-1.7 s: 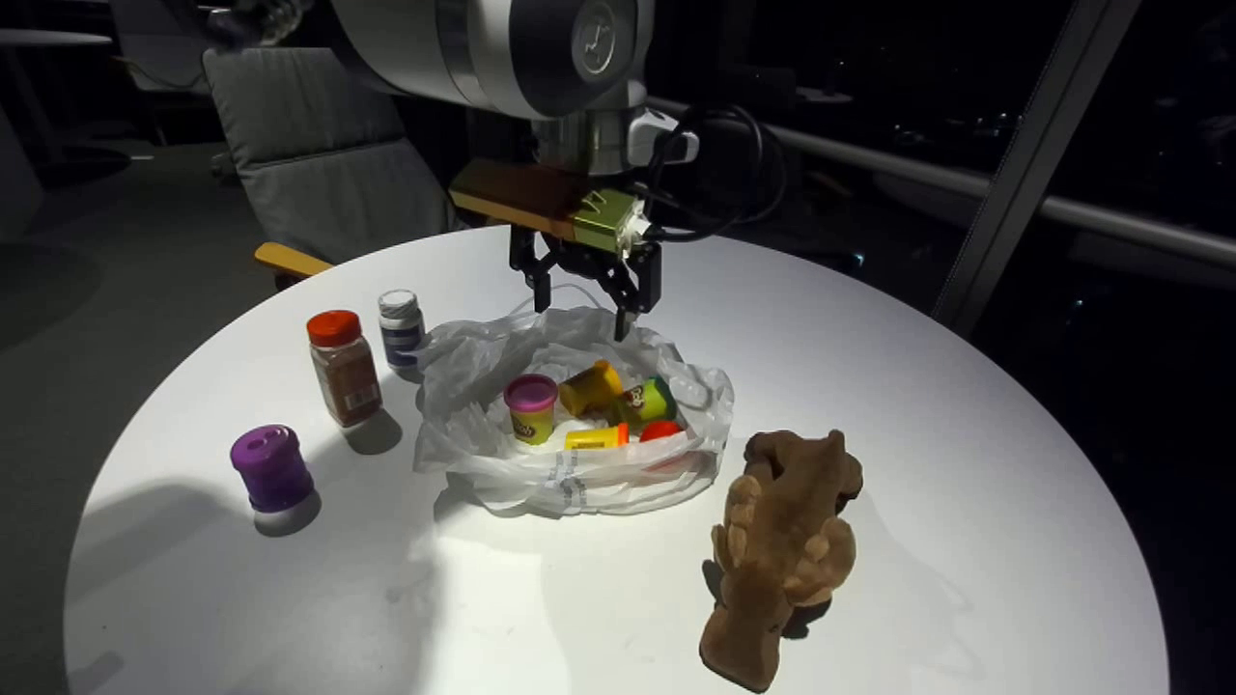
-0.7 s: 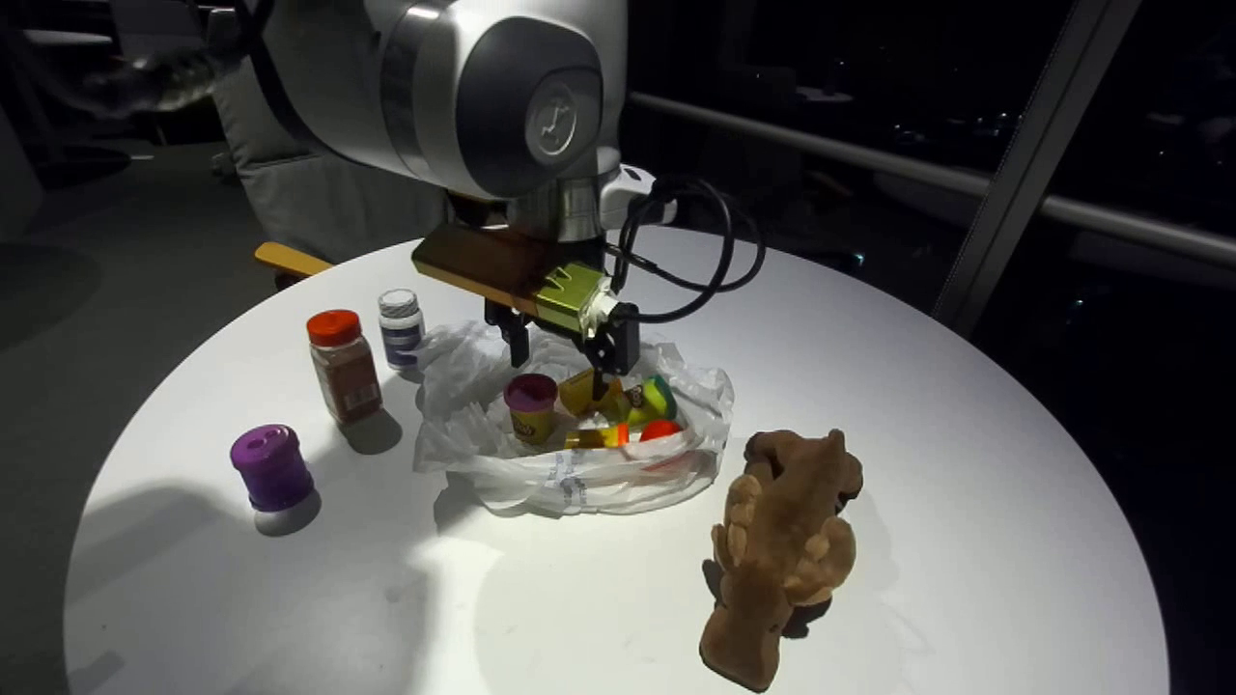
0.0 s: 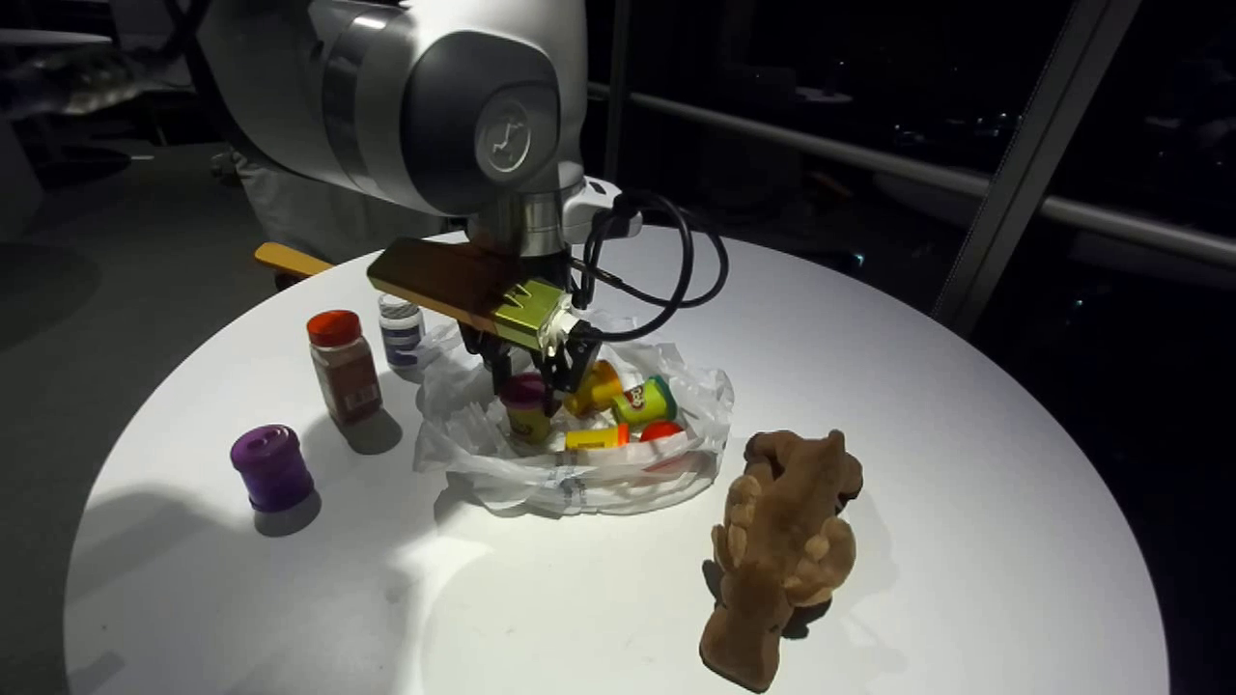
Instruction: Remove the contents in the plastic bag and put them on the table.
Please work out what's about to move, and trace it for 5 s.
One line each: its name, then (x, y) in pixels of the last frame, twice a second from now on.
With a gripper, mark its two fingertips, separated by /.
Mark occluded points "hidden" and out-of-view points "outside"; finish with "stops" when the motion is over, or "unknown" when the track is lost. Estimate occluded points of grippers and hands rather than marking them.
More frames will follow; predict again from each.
Play-Doh tub with pink lid: (527, 407) (544, 425) (560, 444) (575, 490) hidden (601, 564) stops
gripper: (552, 411)/(504, 392) (557, 413)/(514, 395) (589, 431)/(535, 405) (615, 532)/(557, 494) (656, 568)/(581, 510) (697, 462)/(600, 409) (609, 358)/(537, 322) (589, 378)/(533, 343) (604, 401)/(556, 365) (613, 406)/(583, 381) (627, 402)/(601, 381)

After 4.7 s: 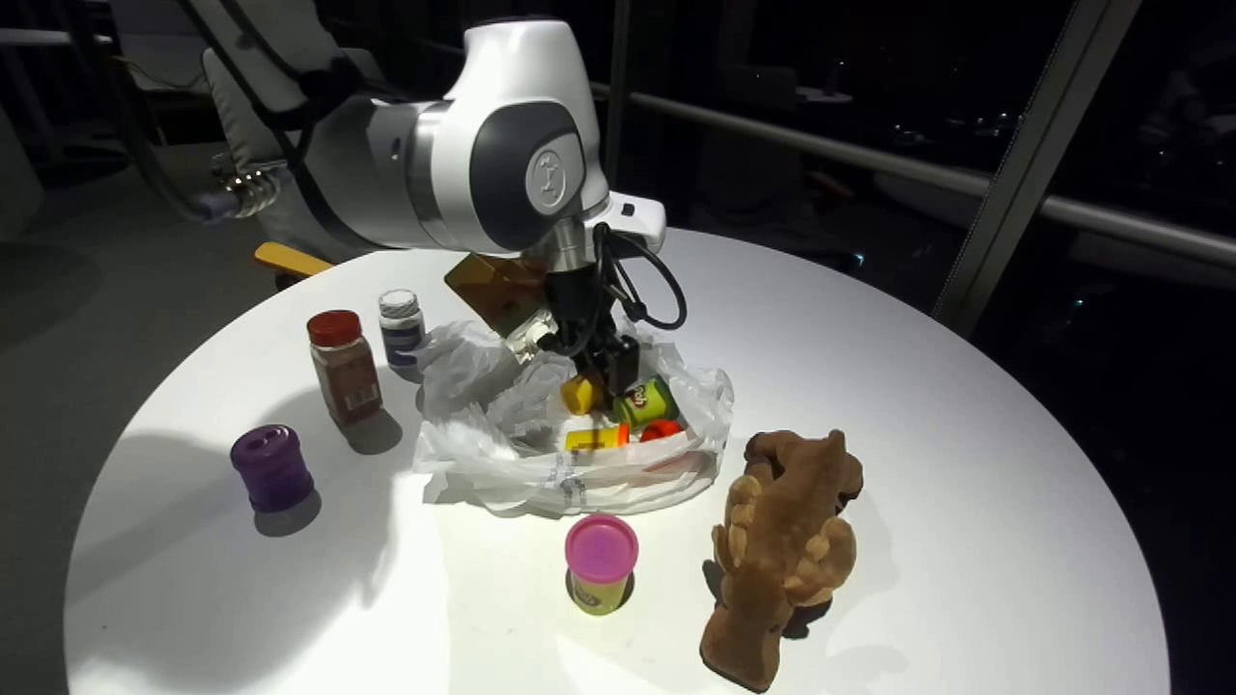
Play-Doh tub with pink lid: (601, 564) (601, 564) (601, 564) (601, 564) (601, 564) (601, 564) (616, 560) (629, 555) stops
yellow tub with yellow lid: (591, 388) (557, 413) (523, 438) (490, 465) (487, 527) (514, 590) stops
gripper: (615, 405)/(590, 384) (628, 408)/(600, 385) (568, 452)/(529, 425) (523, 470)/(477, 446) (520, 529)/(471, 504) (542, 599)/(490, 571) (566, 596)/(494, 562) (653, 508)/(547, 463) (627, 330)/(537, 306) (606, 328)/(535, 309) (638, 383)/(574, 363)

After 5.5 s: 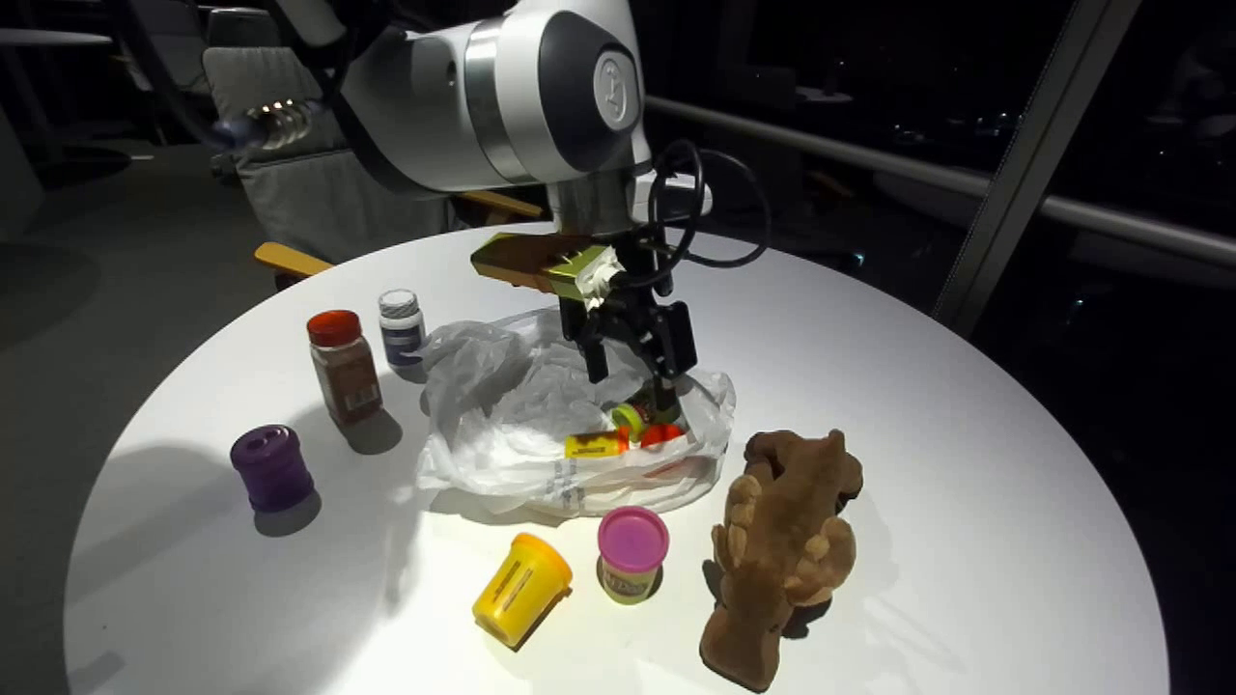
Play-Doh tub with pink lid: (631, 554) (631, 554) (631, 554) (631, 554) (631, 554) hidden hidden hidden hidden (583, 525) (583, 525)
green Play-Doh tub with teal lid: (645, 407) (645, 407) (647, 407) (670, 386) (726, 498) hidden hidden hidden hidden (684, 599) (706, 611)
brown plush moose: (782, 550) (782, 550) (782, 550) (782, 550) (782, 550) (782, 550) (787, 550) (809, 551) (831, 552) stops
gripper: (666, 406)/(602, 382) (678, 420)/(626, 398) (675, 419)/(642, 404) (702, 393)/(661, 378) (771, 489)/(709, 466) (702, 528)/(642, 511) (713, 569)/(651, 548) (734, 642)/(671, 614) (812, 626)/(702, 576) (810, 473)/(692, 415) (682, 338)/(602, 295)

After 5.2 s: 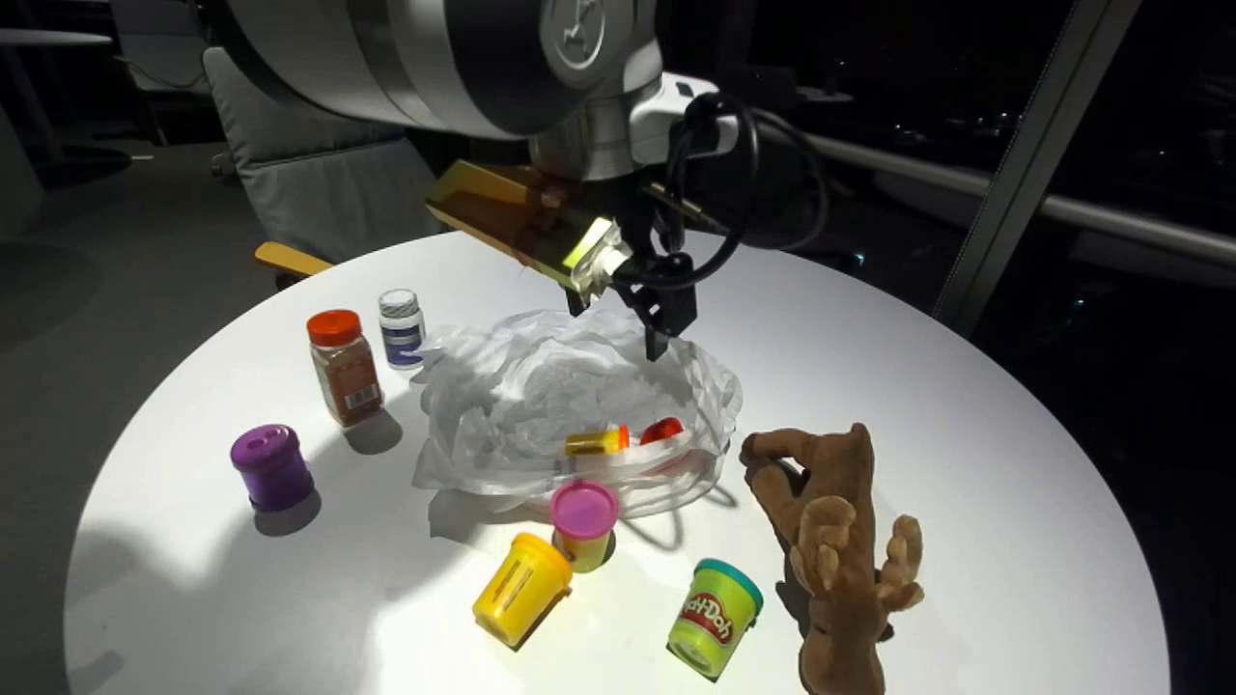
round red toy: (661, 438) (661, 438) (660, 439) (660, 440) (659, 442) (660, 429) (661, 394) (679, 377) (701, 547) hidden hidden
gripper: (656, 352)/(582, 314) (658, 407)/(592, 373) (683, 429)/(616, 395) (671, 468)/(609, 434) (672, 469)/(639, 450) (683, 468)/(650, 449) (669, 420)/(639, 399) (693, 399)/(657, 376) (718, 528)/(671, 489) (708, 643)/(654, 594) outside/(595, 666)

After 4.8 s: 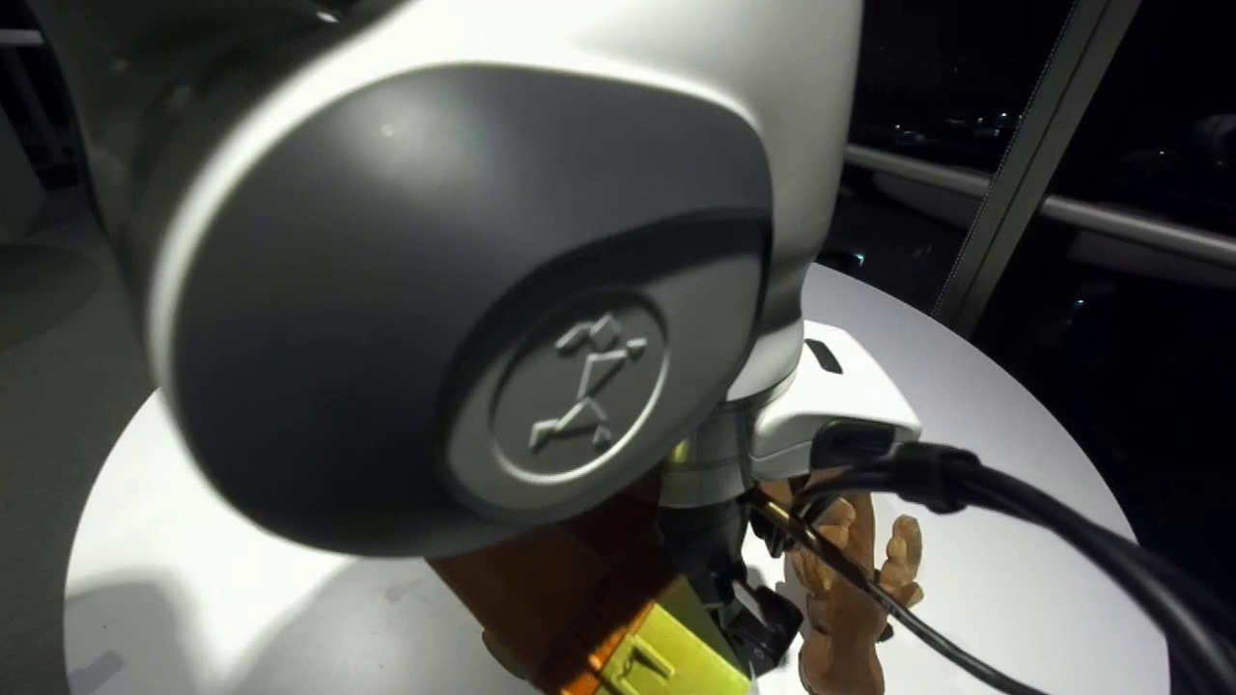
gripper: (689, 670)/(633, 623) outside outside/(602, 688) (804, 670)/(678, 577) (763, 453)/(653, 389) (650, 351)/(587, 300) (584, 401)/(555, 345) (559, 431)/(542, 373) (576, 457)/(562, 396) (600, 477)/(587, 413) (609, 486)/(600, 440)

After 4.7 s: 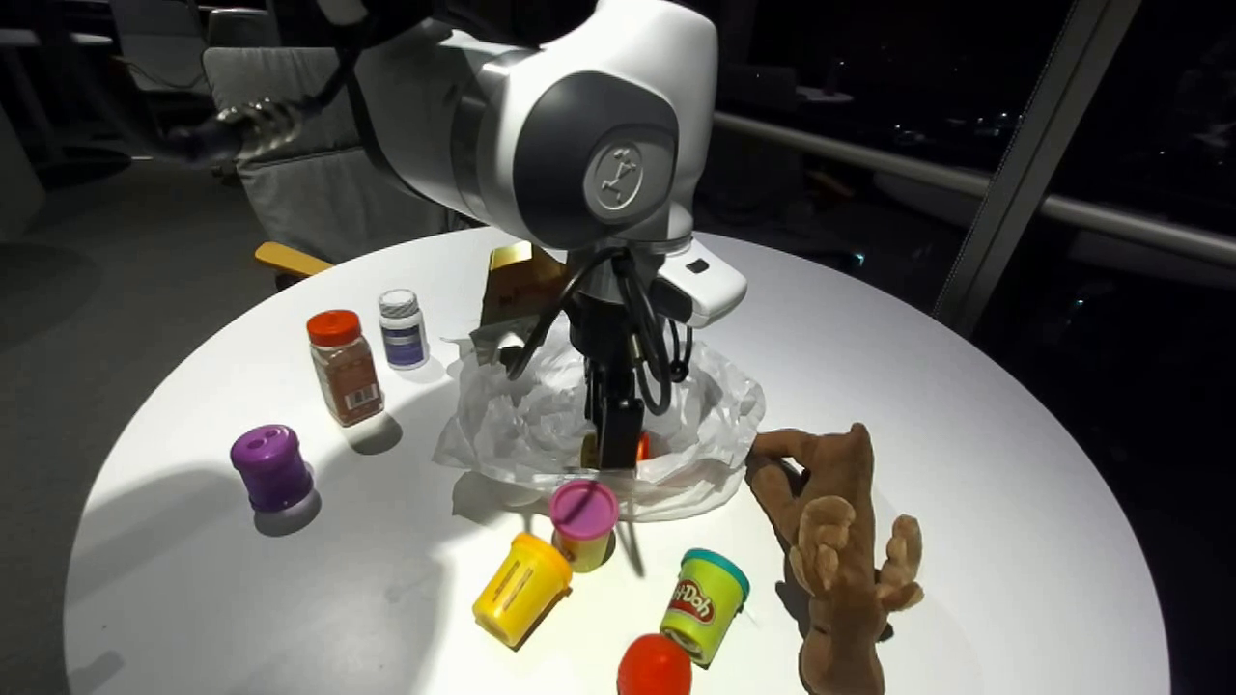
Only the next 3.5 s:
yellow tub with orange lid: (614, 450) (605, 409) (595, 369) (529, 363) (369, 430) (340, 512) (338, 546) (338, 546)
gripper: (608, 486)/(595, 422) (612, 472)/(606, 442) (636, 397)/(626, 369) (526, 387)/(506, 362) (370, 456)/(341, 437) (336, 549)/(295, 533) (371, 562)/(309, 540) (458, 402)/(371, 356)

